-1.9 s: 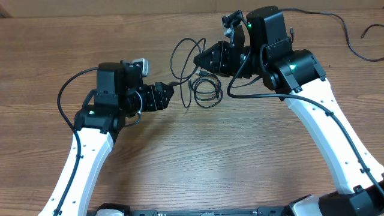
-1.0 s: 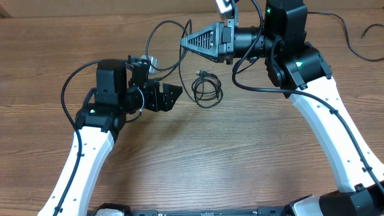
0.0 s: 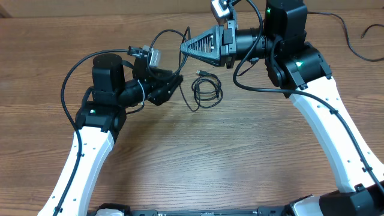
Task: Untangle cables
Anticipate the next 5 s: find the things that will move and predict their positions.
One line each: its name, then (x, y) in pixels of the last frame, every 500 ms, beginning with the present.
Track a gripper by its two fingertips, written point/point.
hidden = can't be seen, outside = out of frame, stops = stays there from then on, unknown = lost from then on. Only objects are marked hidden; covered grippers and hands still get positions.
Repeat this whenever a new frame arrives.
loose black cable: (175, 66) (174, 65) (174, 64) (178, 73) (183, 85) (182, 85) (182, 89) (183, 92) (183, 92) (182, 93) (179, 88)
robot's left gripper: (172, 73)/(183, 78) (175, 68)/(182, 71) (179, 68)/(179, 68) (164, 70)/(164, 70) (157, 70)/(158, 70) (154, 70)/(154, 70) (155, 76)/(155, 76) (161, 84)/(162, 84) (161, 85)/(161, 85) (155, 86)/(156, 85) (152, 86)/(158, 84)
robot's right gripper: (184, 52)/(184, 52) (184, 53)/(184, 53) (184, 54)/(184, 54) (191, 50)/(193, 51) (220, 51)/(231, 56) (204, 55)/(224, 61) (195, 69)/(218, 57) (192, 72)/(206, 52) (197, 59)/(202, 53) (199, 56)/(200, 55) (198, 49)/(198, 49)

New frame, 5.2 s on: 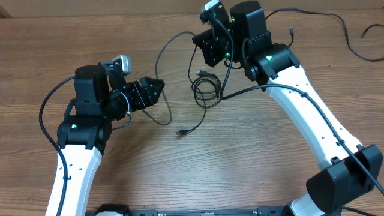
loose black cable: (178, 85) (210, 26) (270, 25) (310, 36) (312, 30) (308, 33) (311, 37) (324, 51) (331, 64) (332, 73) (333, 79)
robot's left gripper: (146, 89)/(165, 82) (144, 90)/(167, 82) (144, 93)/(167, 85) (144, 93)/(166, 85) (143, 93)/(166, 85) (142, 93)/(165, 85) stops
robot's right gripper: (196, 40)/(196, 40) (238, 1)/(238, 1) outside (352, 5)/(352, 5) (363, 12)/(363, 12) (343, 11)/(343, 11) (341, 25)/(341, 25) (360, 56)/(360, 56) outside (377, 57)/outside (348, 70)/(367, 92)

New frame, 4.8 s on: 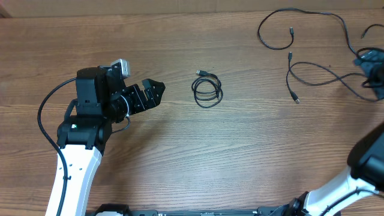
robot's left gripper: (140, 94)/(164, 86) (140, 95)/(164, 86) (140, 95)/(163, 86) (140, 95)/(163, 86) (140, 95)/(163, 86) (140, 95)/(163, 86) (140, 94)/(163, 86) (137, 97)/(161, 88) (133, 99)/(158, 90) stops
robot's right gripper: (356, 66)/(375, 88) (345, 77)/(364, 98) (366, 101)/(366, 101) (365, 104)/(365, 104) (365, 94)/(365, 94) (359, 88)/(360, 90) outside (320, 40)/(331, 58) (232, 60)/(257, 62) (211, 77)/(225, 75) (212, 85)/(221, 85)

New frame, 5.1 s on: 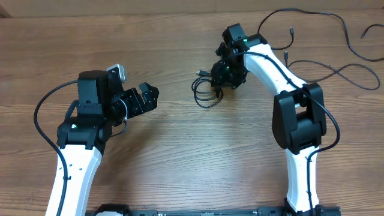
coiled black cable: (207, 89) (207, 89) (207, 89) (207, 89) (207, 89) (207, 89) (207, 89) (204, 91) (201, 93) (196, 91) (190, 75)
robot's left gripper: (132, 100)/(157, 91) (132, 100)/(157, 91) (145, 102)/(170, 97) (164, 107)/(191, 111) (162, 105)/(189, 108) (155, 96)/(183, 93) (155, 98)/(183, 93) (155, 98)/(183, 93) (155, 98)/(183, 92) (156, 90)/(184, 86) (163, 90)/(188, 85)
robot's right gripper: (214, 86)/(223, 86) (220, 85)/(226, 85) (221, 86)/(221, 86) (216, 87)/(216, 87) (205, 76)/(205, 76) (197, 77)/(197, 77) (213, 73)/(227, 75) (217, 84)/(229, 86) (220, 90)/(220, 90) (206, 86)/(206, 86) (200, 69)/(200, 69)

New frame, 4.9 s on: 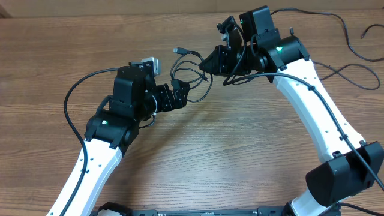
coiled black cable: (191, 74) (186, 75) (184, 76) (183, 77) (184, 77) (187, 76) (188, 77) (188, 77) (187, 78) (189, 78) (190, 79)
robot's left gripper: (162, 90)/(188, 85) (167, 89)/(182, 86) (162, 90)/(175, 86) (165, 87)/(170, 85) (166, 87)/(173, 85) (168, 86)/(176, 84) (171, 87)/(178, 85) (174, 84)/(179, 83) (174, 81)/(174, 81) (168, 75)/(177, 75) (176, 79)/(191, 82)
robot's right gripper: (202, 69)/(202, 69) (196, 71)/(196, 71) (194, 72)/(194, 72) (193, 73)/(193, 73) (194, 73)/(194, 73) stops

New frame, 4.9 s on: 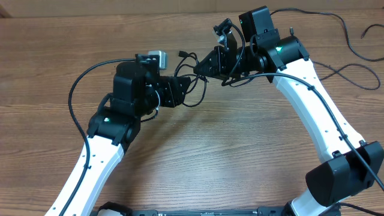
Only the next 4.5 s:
coiled black cable: (190, 79) (191, 80) (192, 80) (191, 82) (188, 82) (188, 81) (192, 83) (188, 81) (181, 76) (184, 73)
robot's left gripper: (176, 79)/(190, 80) (180, 79)/(193, 87) (173, 78)/(187, 87) (174, 78)/(188, 88) (176, 78)/(187, 88) (183, 79)/(187, 83) (186, 76)/(186, 76) (179, 70)/(179, 70) (170, 65)/(170, 65) (169, 63)/(170, 63)
robot's right gripper: (196, 74)/(196, 74) (196, 75)/(196, 75) (198, 74)/(198, 74) (196, 75)/(196, 75) (196, 75)/(196, 75) (195, 75)/(195, 75) (194, 74)/(196, 75) (195, 70)/(209, 75) (195, 72)/(210, 77) (194, 74)/(206, 78)

